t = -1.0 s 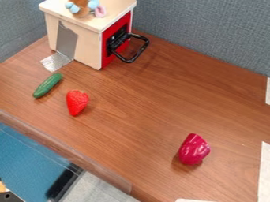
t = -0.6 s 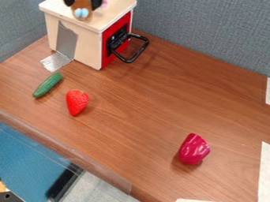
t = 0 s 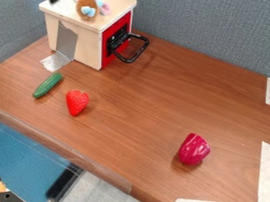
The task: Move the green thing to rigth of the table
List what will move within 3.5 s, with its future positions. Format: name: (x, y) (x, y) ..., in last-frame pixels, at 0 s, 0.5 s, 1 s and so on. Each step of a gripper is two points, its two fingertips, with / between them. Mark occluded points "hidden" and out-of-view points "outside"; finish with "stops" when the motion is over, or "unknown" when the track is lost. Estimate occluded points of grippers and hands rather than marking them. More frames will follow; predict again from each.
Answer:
green cucumber: (48, 85) (48, 85) (47, 85) (53, 73) (59, 61) (86, 67) (124, 108) (127, 121)
black robot gripper: (30, 0)/(53, 3) (26, 41)/(50, 51) (23, 79)/(46, 90) (36, 70)/(54, 79) (49, 61)/(63, 67) (79, 70)/(90, 74) (118, 112)/(129, 117) (119, 124)/(131, 129)

